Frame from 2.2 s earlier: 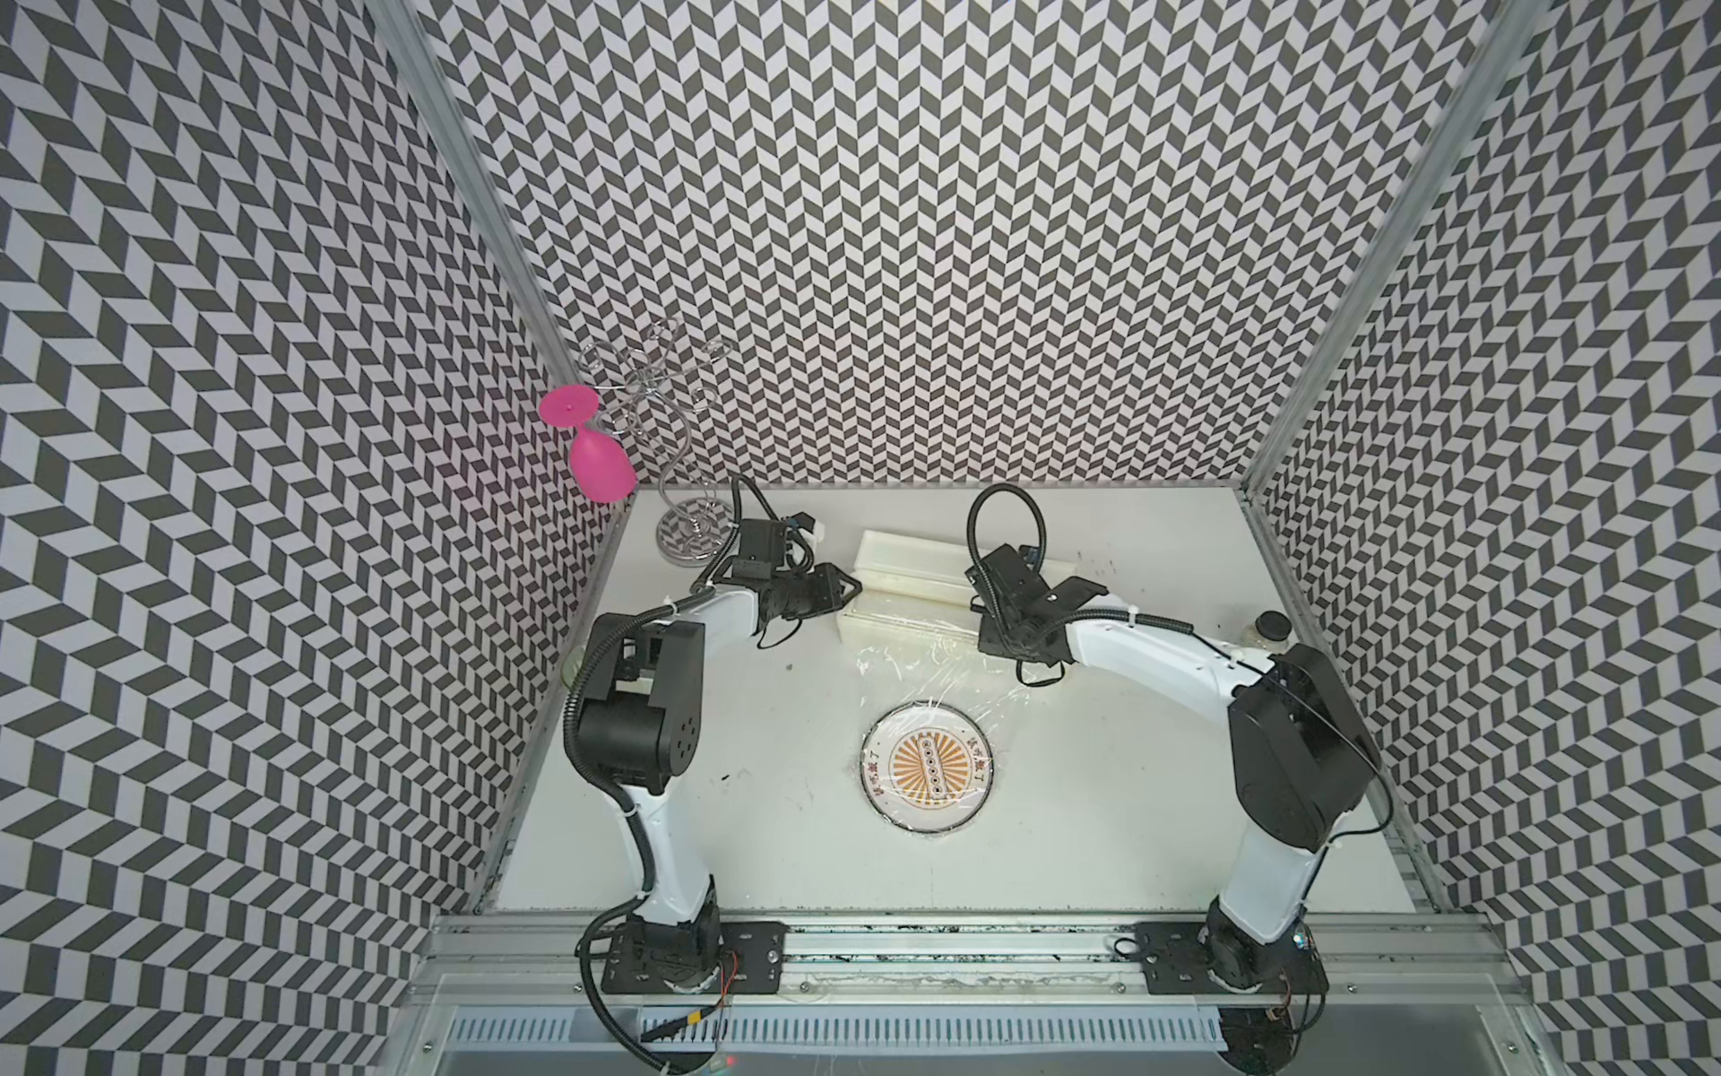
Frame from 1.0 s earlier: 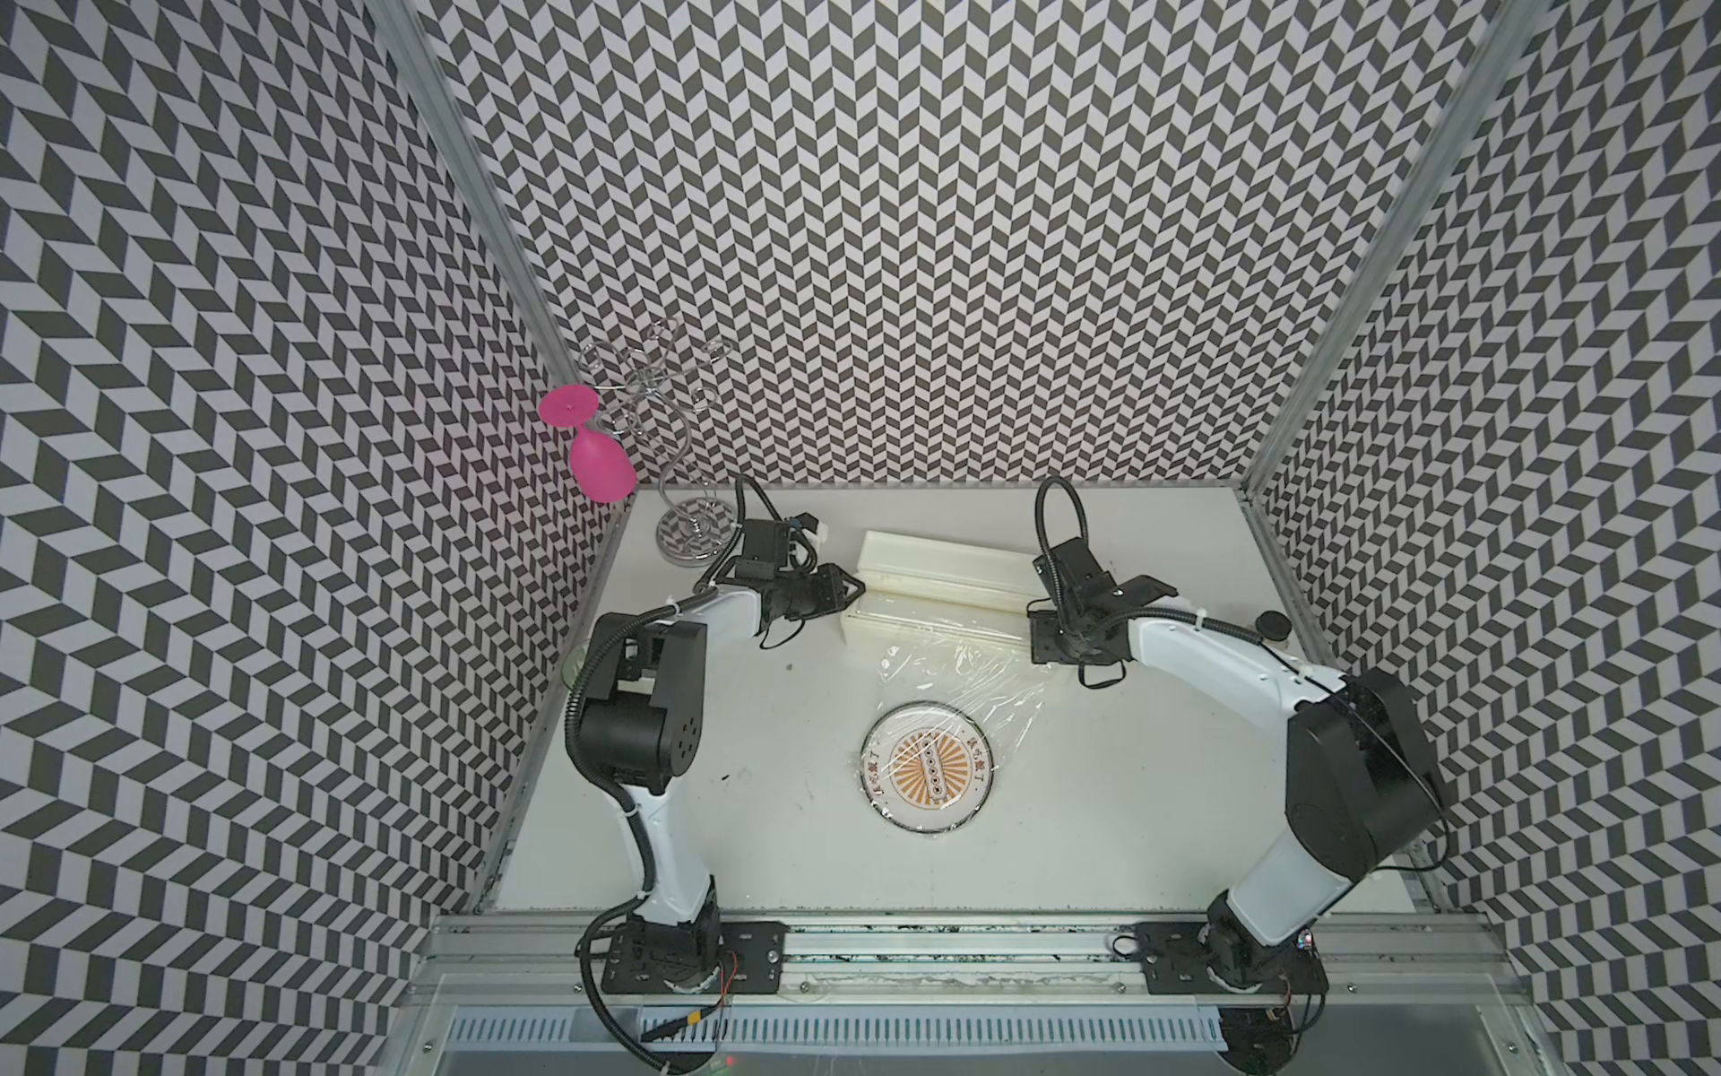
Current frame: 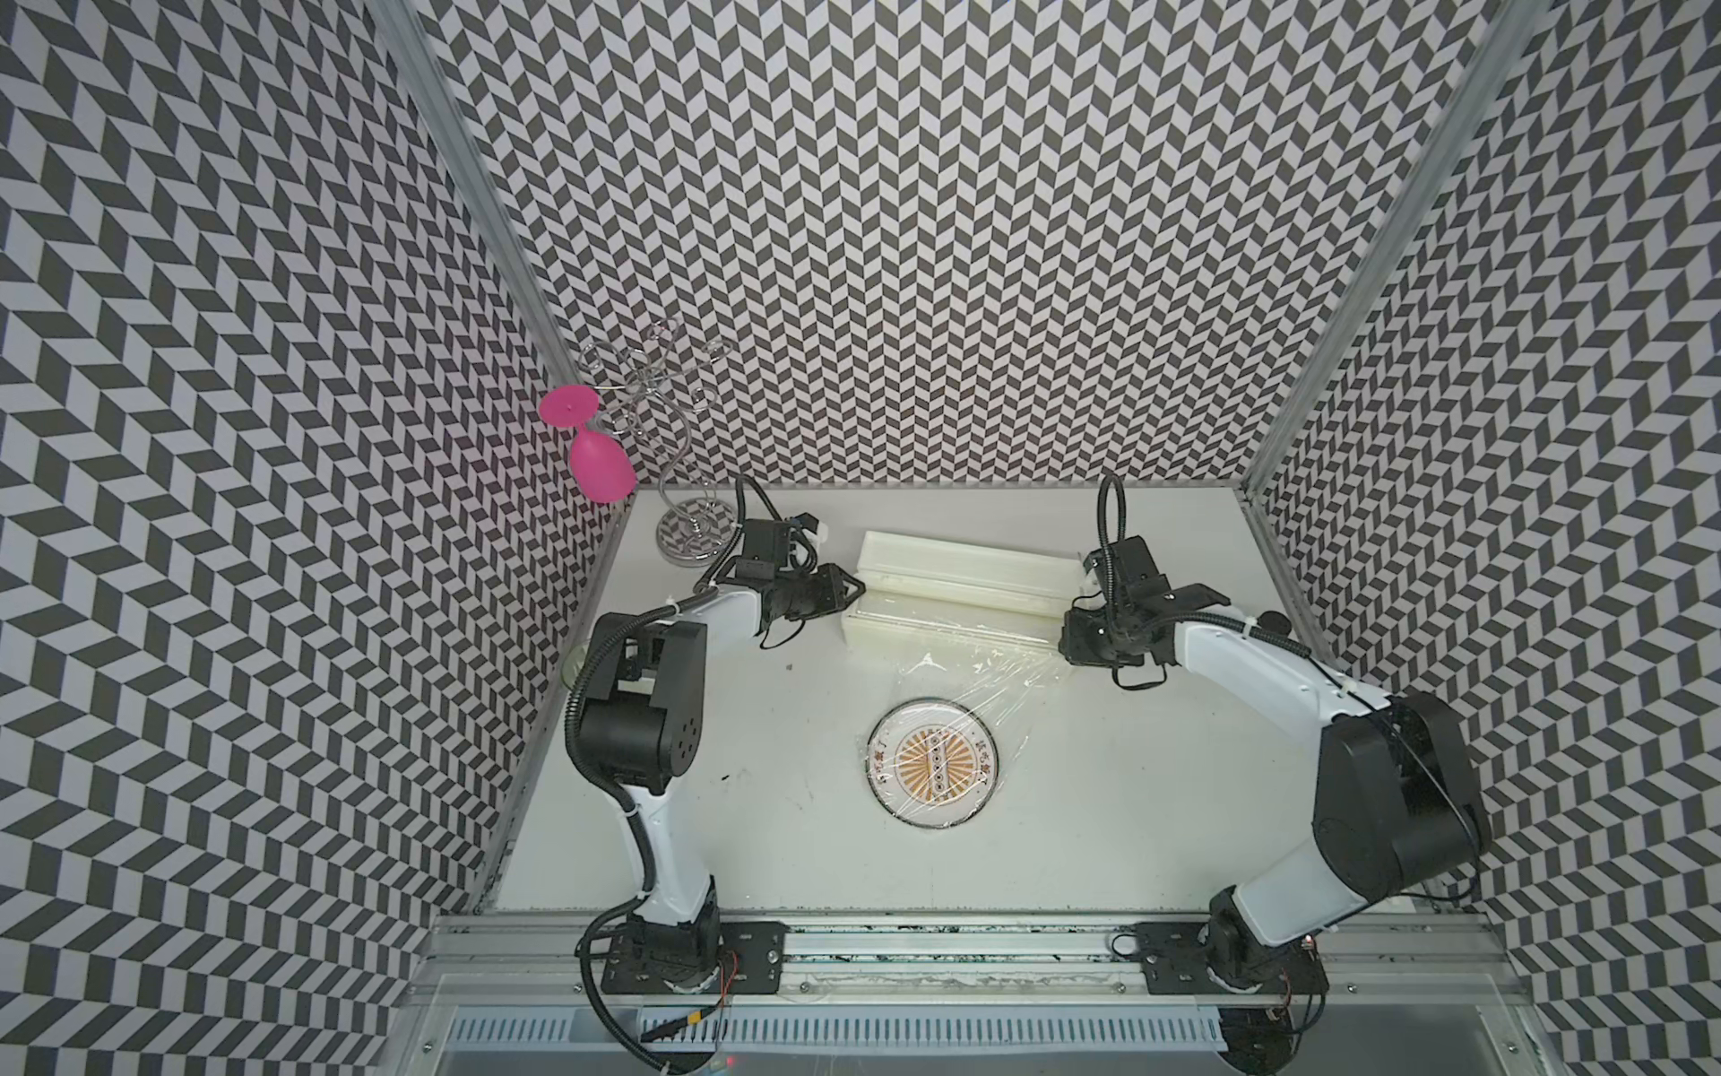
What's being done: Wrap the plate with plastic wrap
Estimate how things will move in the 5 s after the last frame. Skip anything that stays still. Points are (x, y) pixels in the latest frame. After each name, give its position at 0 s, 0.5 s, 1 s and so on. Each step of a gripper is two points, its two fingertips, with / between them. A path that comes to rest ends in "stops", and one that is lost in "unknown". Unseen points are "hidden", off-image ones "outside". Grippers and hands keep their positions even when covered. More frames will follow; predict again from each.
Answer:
robot's left gripper: (849, 594)/(860, 591) (849, 591)/(860, 587) (823, 580)/(852, 570) (834, 738)/(866, 729) (860, 783)/(885, 777) (867, 785)/(888, 780) stops
robot's right gripper: (1065, 646)/(1081, 647) (1073, 646)/(1110, 655) (1062, 669)/(1087, 682) (1039, 695)/(1060, 704) (1029, 741)/(1030, 741) (1042, 697)/(1067, 709) (1042, 674)/(1052, 679) (1019, 704)/(1020, 705) (1032, 694)/(1055, 707) (1022, 669)/(1036, 677) (1031, 678)/(1032, 679)

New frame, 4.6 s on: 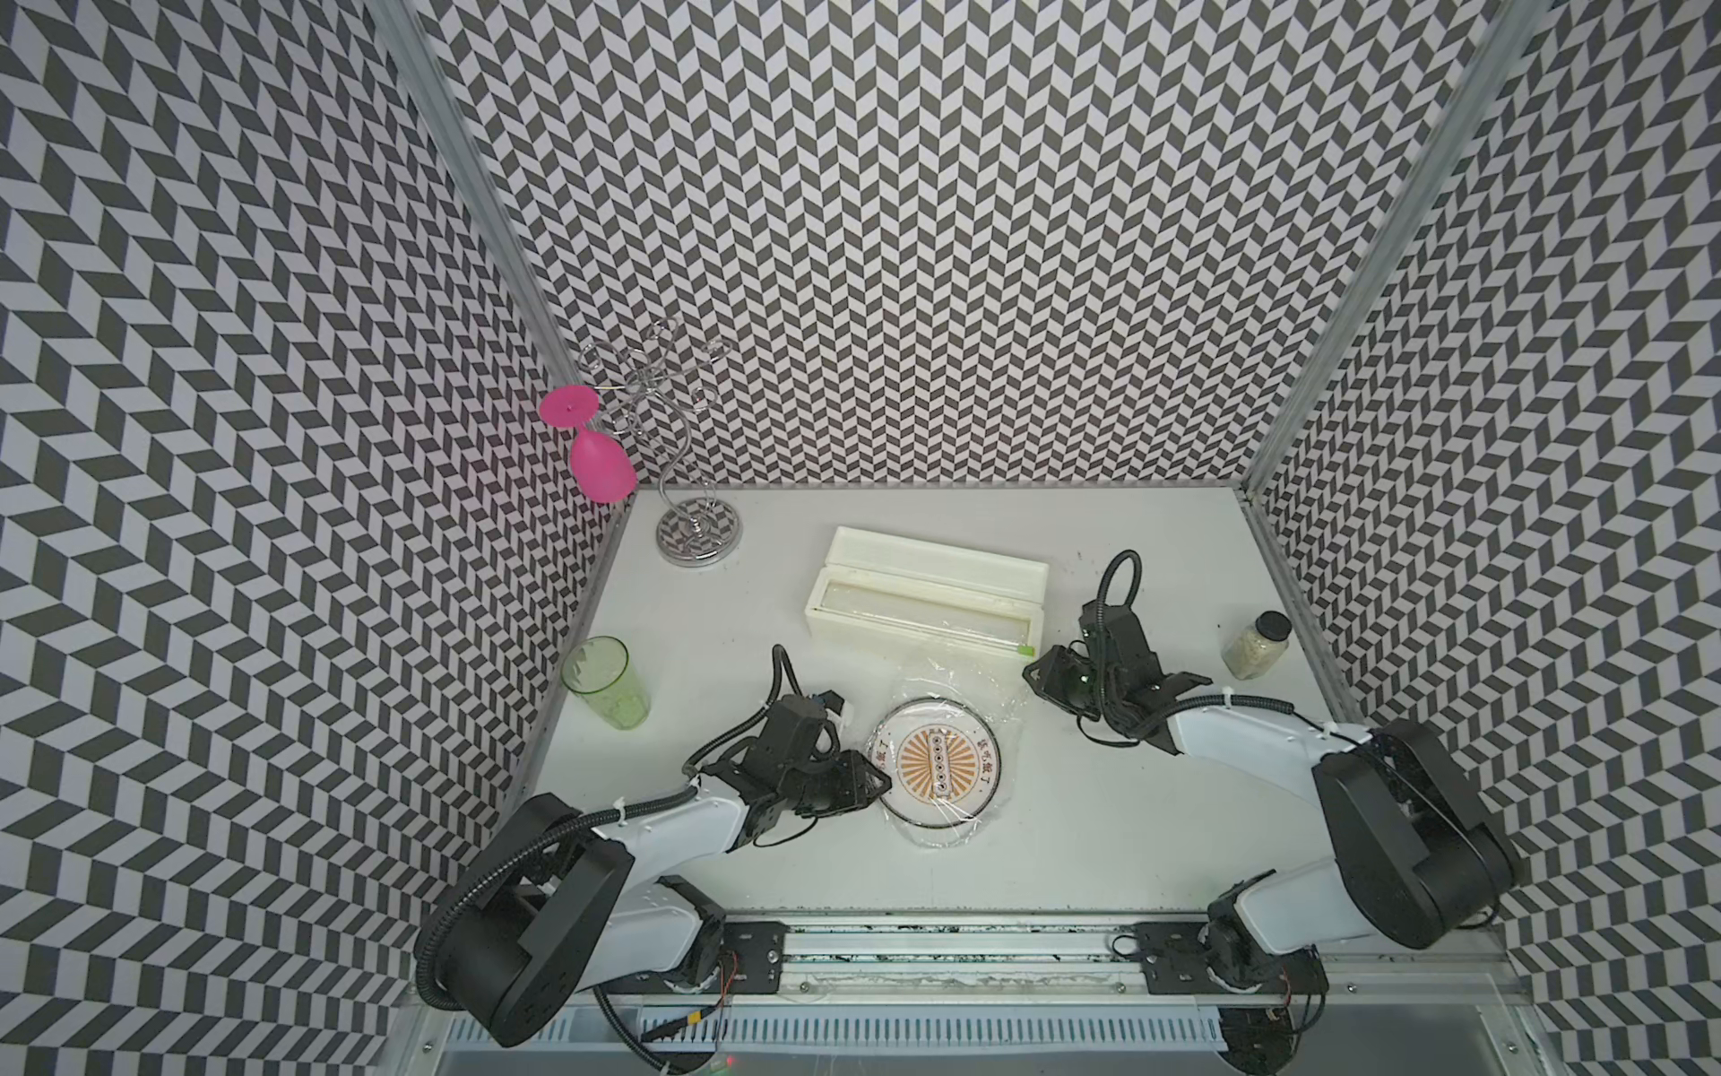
white plate with orange pattern: (936, 761) (938, 761) (941, 761) (950, 776) (950, 784) (949, 775) (955, 721) (952, 689) (933, 686) (913, 673) (935, 703)
clear plastic wrap sheet: (941, 751) (947, 753) (947, 753) (955, 764) (955, 771) (952, 769) (955, 726) (952, 694) (933, 692) (916, 678) (940, 706)
robot's left gripper: (878, 788)/(890, 784) (881, 786)/(893, 783) (883, 787)/(891, 785) (893, 790)/(895, 789) (893, 795)/(894, 795) (891, 790)/(892, 789) (868, 715)/(883, 703) (886, 728)/(907, 717) (902, 701)/(903, 700) (877, 681)/(878, 680) (896, 705)/(897, 704)
robot's right gripper: (1026, 670)/(1038, 677) (1029, 690)/(1033, 692) (1040, 674)/(1070, 685) (999, 797)/(1020, 808) (986, 800)/(1005, 811) (996, 796)/(997, 797) (1005, 747)/(1005, 748) (996, 720)/(997, 721) (984, 724)/(985, 726) (1046, 645)/(1068, 663) (994, 667)/(1024, 668)

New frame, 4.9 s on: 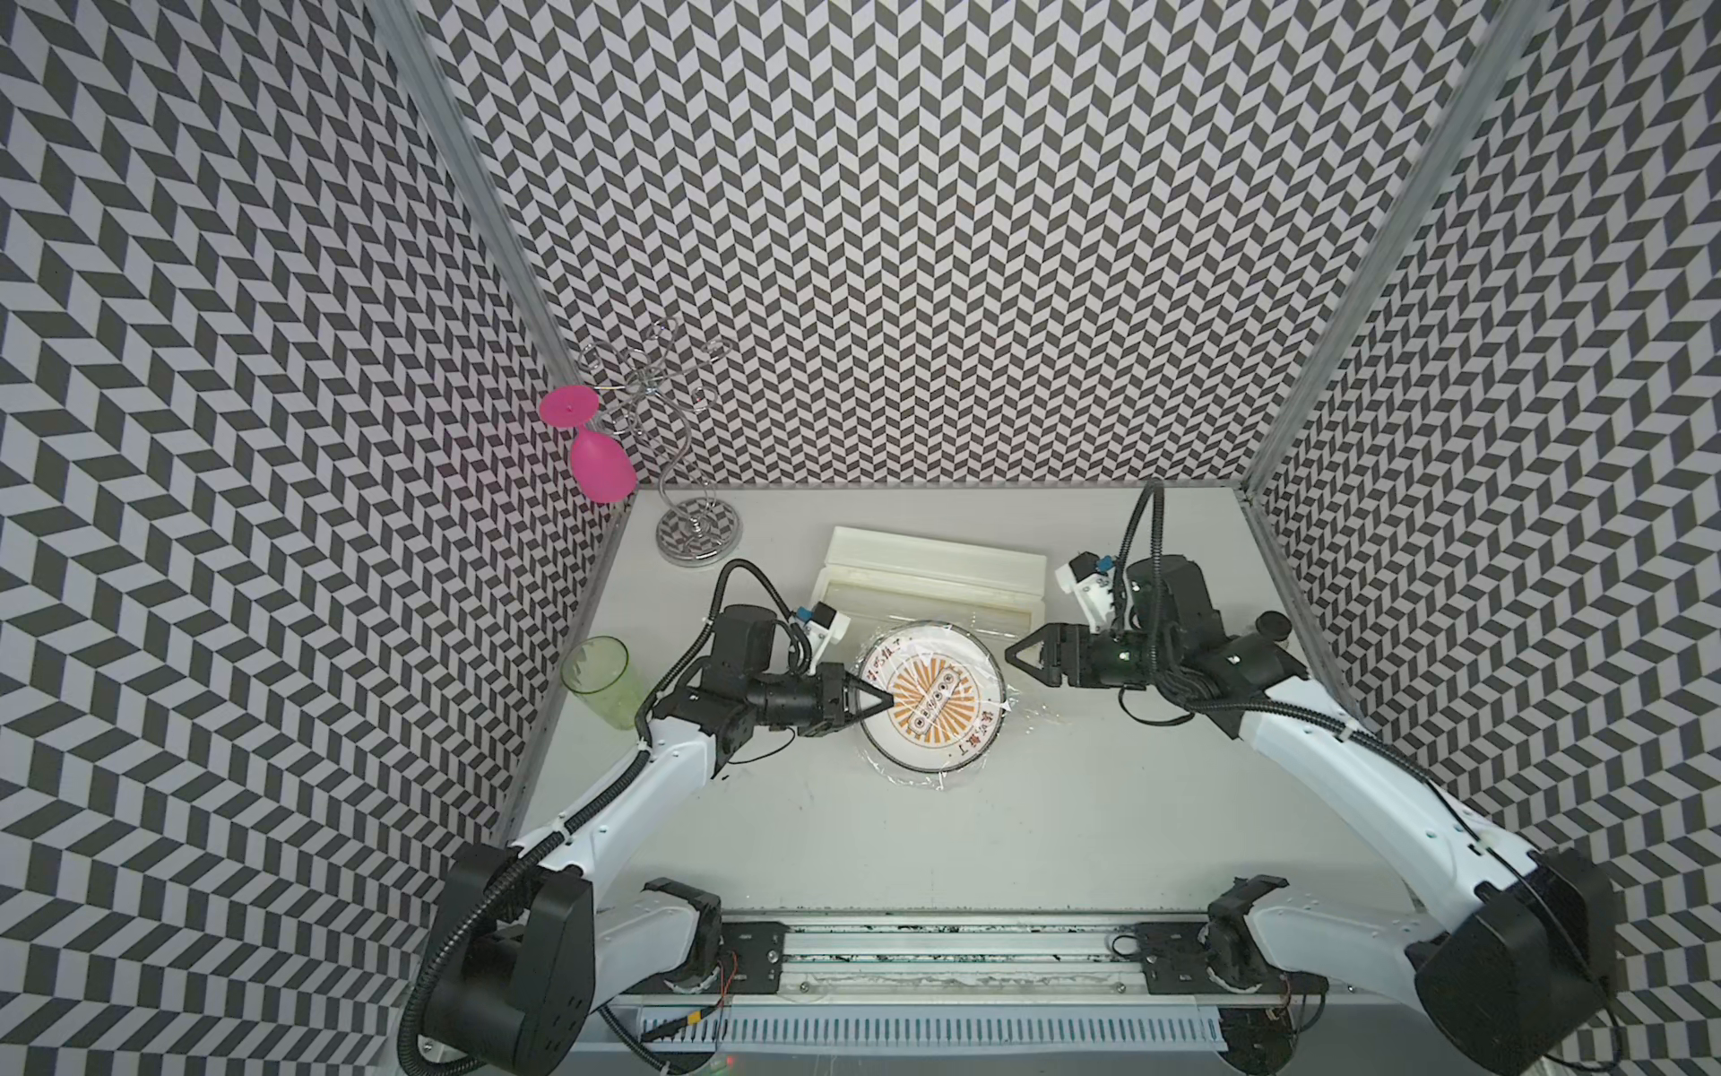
white plate with orange pattern: (930, 697) (955, 729) (948, 724) (920, 694) (916, 684) (917, 678) (924, 678) (934, 676) (935, 719) (935, 747) (939, 746)
clear plastic wrap sheet: (936, 699) (957, 732) (949, 727) (922, 697) (917, 688) (917, 683) (924, 683) (934, 679) (935, 721) (935, 749) (939, 747)
robot's left gripper: (891, 701)/(892, 700) (922, 738)/(924, 737) (921, 735)/(922, 734) (882, 701)/(883, 700) (868, 682)/(869, 681) (886, 693)/(887, 692) (891, 688)/(892, 687) (859, 672)/(869, 665) (877, 601)/(901, 607) (905, 637)/(922, 644) (906, 622)/(906, 622)
robot's right gripper: (1006, 655)/(1038, 657) (959, 682)/(979, 680) (948, 684)/(959, 682) (1027, 599)/(1051, 618) (1009, 650)/(1035, 658) (949, 663)/(977, 668) (941, 675)/(952, 680) (961, 668)/(963, 668) (957, 726)/(959, 724) (953, 744)/(956, 742) (954, 750)/(956, 748)

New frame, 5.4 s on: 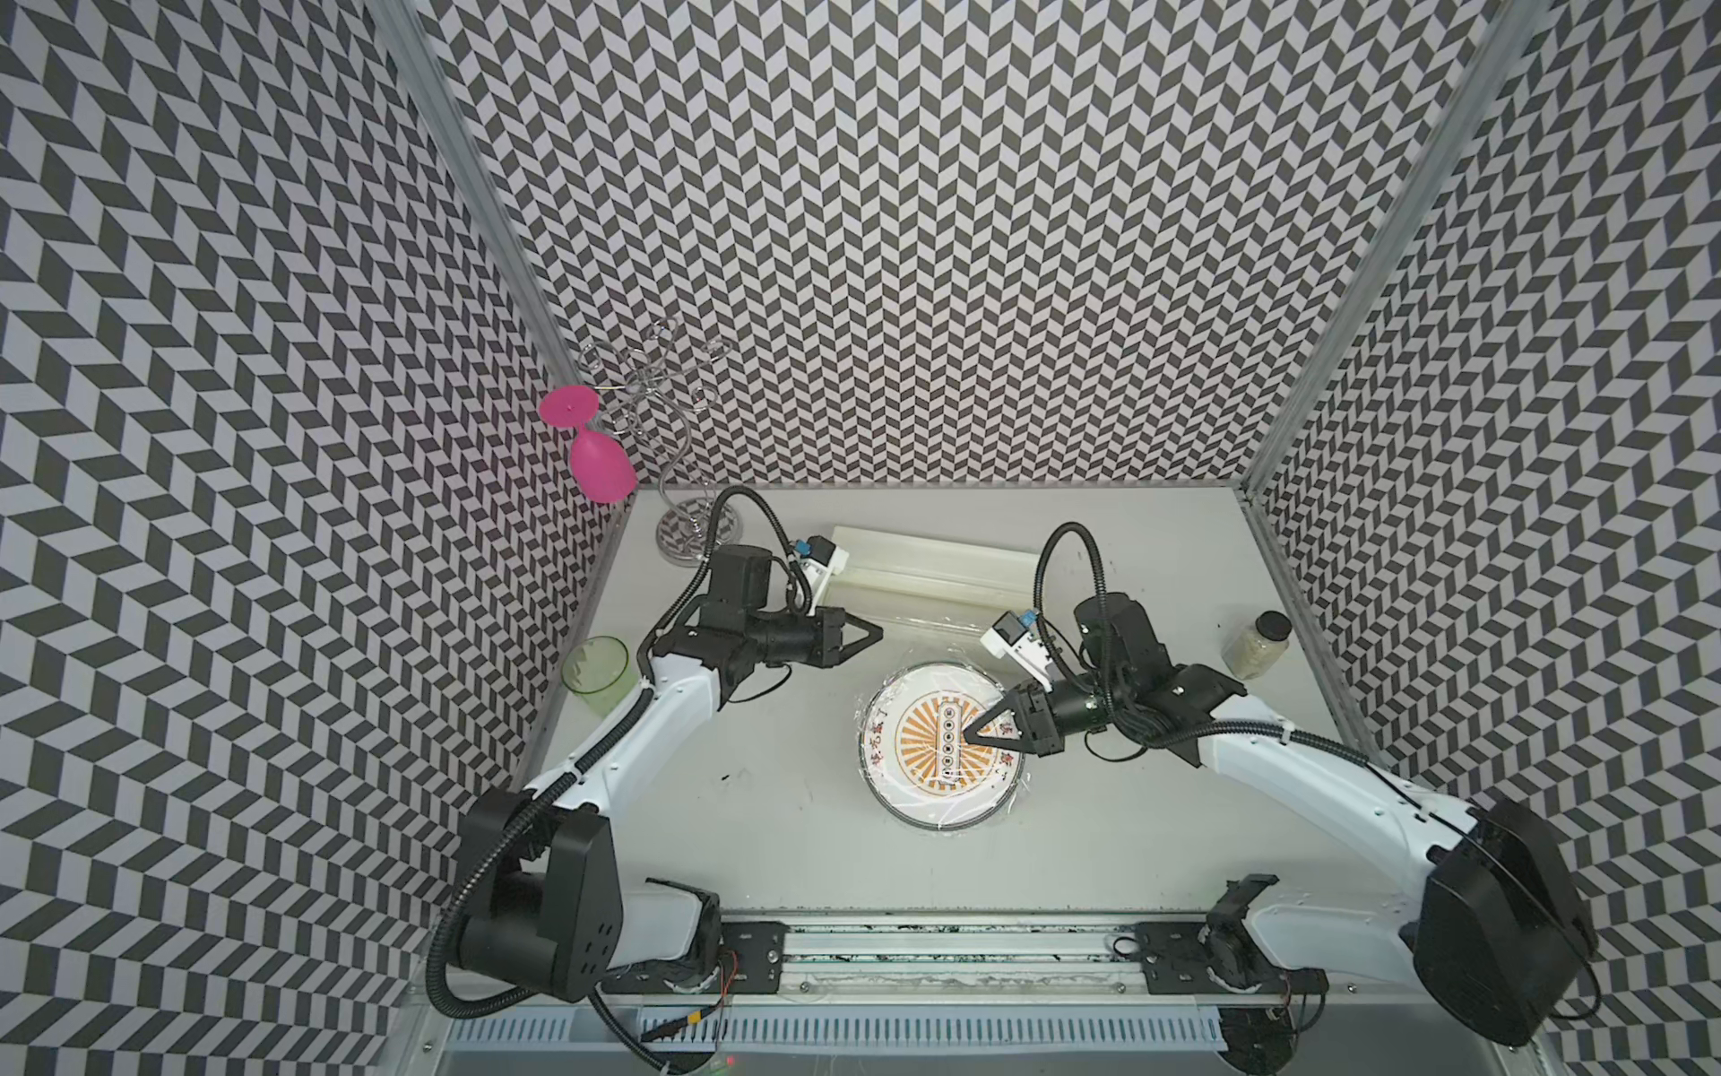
white plate with orange pattern: (941, 745) (948, 730) (955, 716) (953, 714) (952, 716) (957, 683) (957, 670) (954, 662) (951, 662) (948, 664) (924, 671)
clear plastic wrap sheet: (941, 745) (948, 732) (955, 718) (953, 717) (952, 716) (955, 683) (955, 670) (954, 664) (951, 664) (948, 666) (924, 671)
robot's left gripper: (882, 632)/(882, 632) (819, 641)/(835, 636) (884, 651)/(899, 654) (872, 641)/(872, 641) (869, 661)/(869, 661) (914, 659)/(916, 659) (799, 645)/(821, 631) (878, 628)/(914, 636) (880, 635)/(913, 643) (922, 654)/(926, 655) (890, 653)/(892, 653)
robot's right gripper: (965, 736)/(966, 734) (979, 711)/(980, 711) (978, 711)/(980, 711) (979, 716)/(980, 715) (977, 713)/(977, 713) (981, 686)/(980, 689) (980, 675)/(980, 677) (975, 678)/(976, 680) (972, 682)/(973, 684) (971, 667)/(971, 669) (1002, 629)/(1015, 638)

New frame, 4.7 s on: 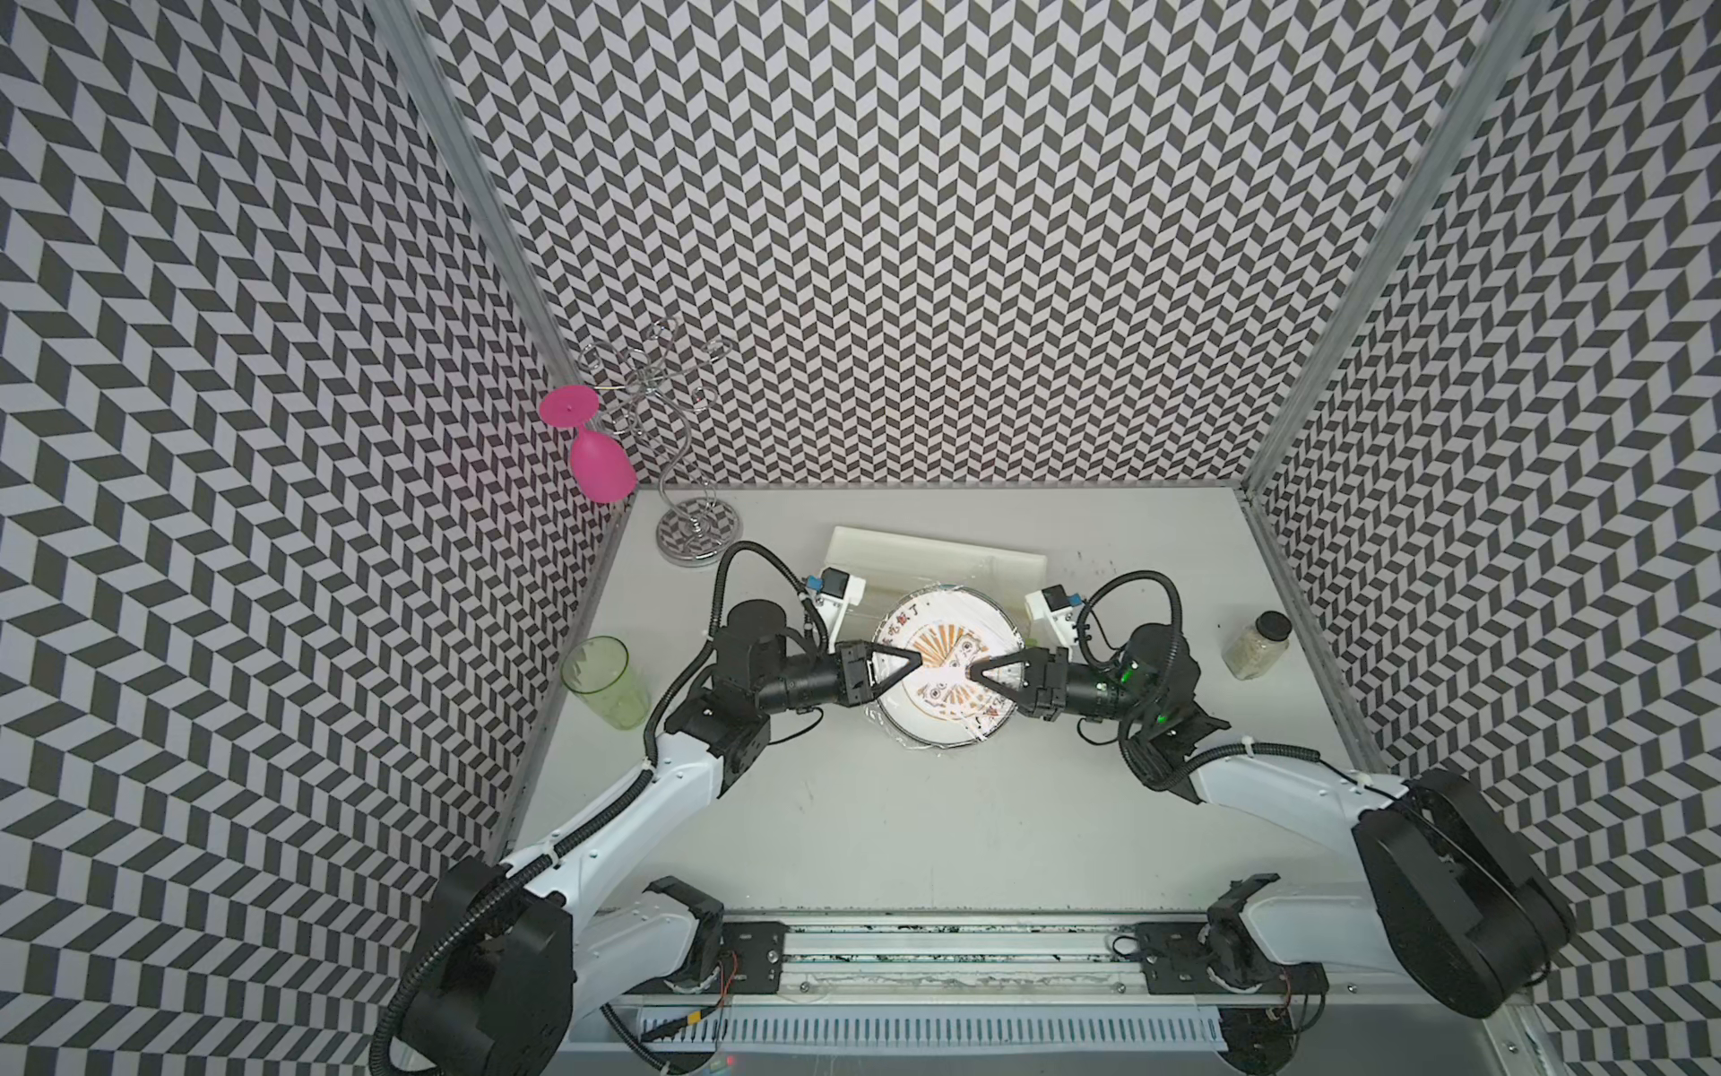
white plate with orange pattern: (947, 667) (921, 678) (938, 705) (934, 712) (936, 703) (925, 685) (924, 679) (923, 673) (923, 658) (925, 629) (917, 632)
clear plastic wrap sheet: (947, 667) (921, 678) (938, 705) (934, 712) (936, 706) (925, 687) (924, 682) (923, 676) (923, 661) (925, 632) (917, 632)
robot's left gripper: (916, 655)/(918, 655) (898, 676)/(901, 676) (913, 691)/(916, 691) (911, 694)/(913, 695) (908, 674)/(909, 676) (898, 667)/(900, 667) (896, 670)/(898, 669) (895, 663)/(896, 663) (818, 637)/(834, 626) (894, 703)/(910, 692) (901, 676)/(906, 673)
robot's right gripper: (971, 671)/(971, 676) (983, 603)/(1012, 597) (951, 644)/(981, 626) (944, 675)/(950, 668) (956, 686)/(960, 673) (1011, 631)/(1043, 630) (961, 685)/(975, 686) (959, 682)/(960, 682) (963, 661)/(964, 662) (958, 645)/(959, 647) (949, 653)/(950, 654)

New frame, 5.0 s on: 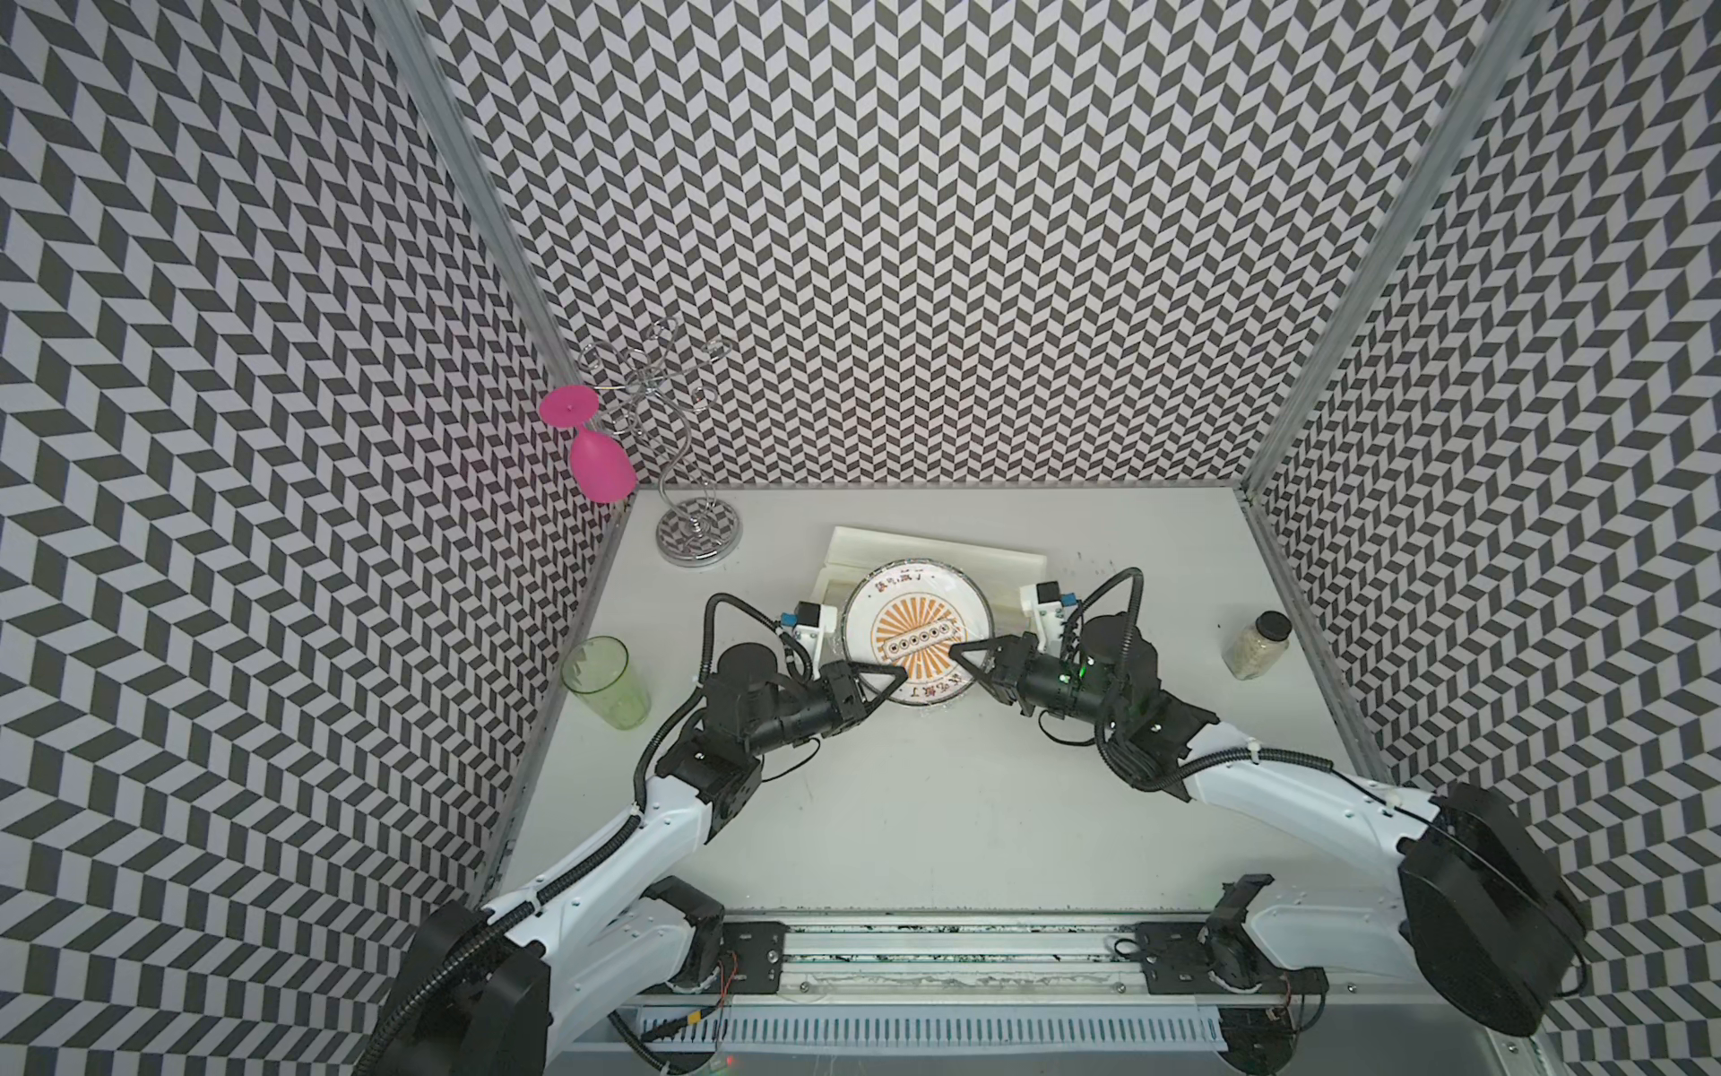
white plate with orange pattern: (917, 632) (917, 629) (914, 634) (923, 643) (927, 664) (929, 700) (938, 731) (944, 761) (947, 760) (949, 759) (968, 751)
clear plastic wrap sheet: (917, 632) (917, 629) (914, 634) (923, 643) (927, 664) (929, 700) (938, 731) (944, 761) (947, 760) (949, 759) (968, 751)
robot's left gripper: (901, 676)/(906, 673) (901, 673)/(902, 672) (898, 675)/(899, 673) (907, 686)/(908, 685) (911, 702)/(911, 701) (904, 744)/(905, 742) (916, 792)/(918, 791) (913, 797)/(921, 791) (894, 787)/(910, 777) stops
robot's right gripper: (949, 653)/(950, 654) (950, 654)/(959, 676) (950, 693)/(963, 718) (923, 659)/(932, 684) (936, 692)/(937, 695) (979, 734)/(994, 765) (1007, 714)/(1027, 742) (1002, 700)/(1033, 712) (967, 728)/(990, 721) (974, 734)/(997, 724) (991, 729)/(1023, 716)

